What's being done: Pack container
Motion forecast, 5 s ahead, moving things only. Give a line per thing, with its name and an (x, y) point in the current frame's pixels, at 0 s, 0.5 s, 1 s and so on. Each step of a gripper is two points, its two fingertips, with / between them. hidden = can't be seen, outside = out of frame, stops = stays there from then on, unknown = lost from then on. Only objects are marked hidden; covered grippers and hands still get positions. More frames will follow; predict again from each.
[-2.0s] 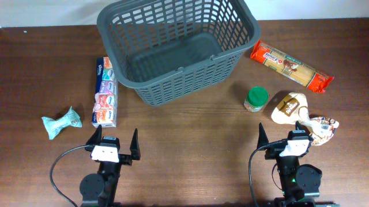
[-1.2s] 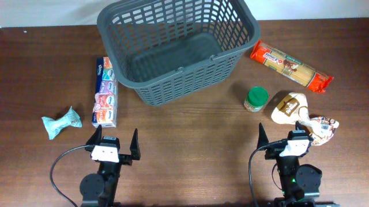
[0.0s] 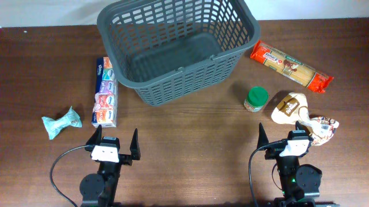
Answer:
robot's left gripper: (104, 126)/(135, 130) (103, 126)/(134, 129) (106, 126)/(136, 130) (132, 129)/(156, 141) (126, 123)/(154, 140) (123, 88)/(151, 95) (146, 92)/(165, 98) (148, 100)/(166, 112) (154, 106)/(170, 118) (179, 123)/(204, 132) (154, 128)/(186, 128)
robot's right gripper: (263, 124)/(294, 123) (263, 124)/(294, 122) (258, 124)/(289, 119) (266, 107)/(303, 92) (257, 100)/(288, 78) (251, 72)/(279, 58) (251, 64)/(279, 49) (251, 46)/(279, 28) (256, 32)/(288, 16) (244, 16)/(271, 7) (222, 36)/(248, 27)

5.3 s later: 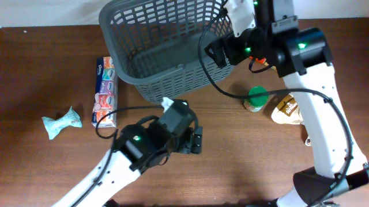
robot's left gripper: (168, 133)/(199, 137) (185, 132)/(185, 132) (186, 128)/(186, 128) (177, 105)/(177, 105) (176, 105)/(176, 105) (158, 99)/(158, 99) (151, 96)/(151, 96) (151, 91)/(151, 91) (142, 88)/(142, 88) (138, 85)/(138, 85) (139, 83)/(139, 83)
robot's right gripper: (209, 49)/(236, 32) (227, 23)/(227, 23) outside (232, 9)/(232, 9) (224, 22)/(224, 22) (230, 25)/(230, 25) (232, 28)/(232, 28) (232, 34)/(232, 34) (233, 36)/(233, 36) (233, 39)/(233, 39) (234, 41)/(234, 41)

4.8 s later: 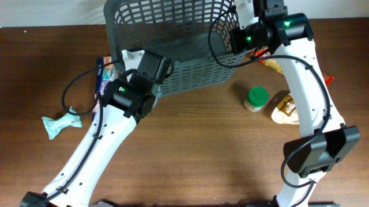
robot's left gripper: (139, 83)/(139, 83) (140, 77)/(140, 77) (131, 76)/(131, 76) (132, 72)/(132, 72) (132, 71)/(132, 71) (132, 69)/(132, 69) (126, 73)/(136, 70) (120, 73)/(131, 71) (70, 105)/(112, 93) (43, 131)/(88, 117) (41, 132)/(86, 119)
robot's right gripper: (234, 40)/(234, 40) (234, 42)/(234, 42) (234, 43)/(234, 43) (234, 45)/(234, 45) (234, 45)/(234, 45) (234, 46)/(234, 46) (219, 44)/(242, 36) (212, 21)/(240, 8) (270, 22)/(311, 16) (322, 28)/(366, 36) (295, 70)/(329, 82)

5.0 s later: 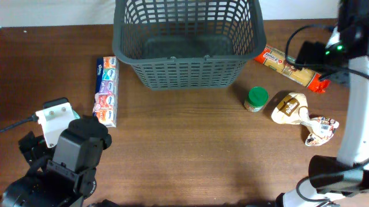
robot's right gripper: (297, 68)/(331, 80) (271, 79)/(301, 86) (257, 94)/(284, 99) (250, 98)/(276, 99) (246, 99)/(273, 95) (246, 95)/(273, 91) (245, 98)/(271, 93) (245, 98)/(271, 94) (245, 98)/(271, 94) (245, 100)/(270, 96) (249, 99)/(275, 96)

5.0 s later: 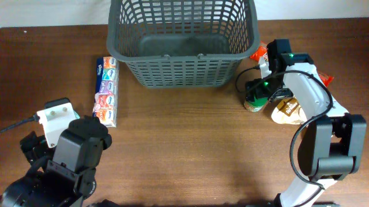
jar with green lid: (256, 99) (256, 99) (256, 99) (256, 99) (256, 99) (254, 99) (255, 100) (264, 97) (290, 77) hidden hidden
robot's right gripper: (249, 99)/(275, 96) (247, 102)/(272, 99) (246, 104)/(271, 102) (242, 104)/(267, 101) (242, 107)/(266, 104) (248, 106)/(262, 104) (248, 105)/(262, 104) (257, 101)/(271, 101) (283, 87)/(298, 89) (311, 32)/(331, 35) (257, 7)/(279, 5)

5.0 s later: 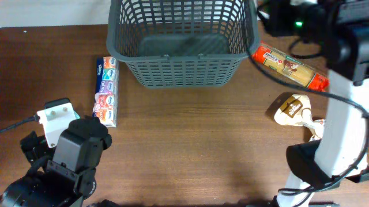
jar with green lid: hidden hidden (203, 30) hidden hidden hidden hidden (205, 42) stops
robot's right gripper: (257, 7)/(279, 5) (210, 6)/(228, 2) (198, 36)/(212, 33) (208, 46)/(222, 44) (210, 46)/(224, 44) (210, 50)/(223, 48) (206, 51)/(226, 48) (202, 52)/(227, 49) (200, 33)/(227, 29) outside (354, 13)/outside

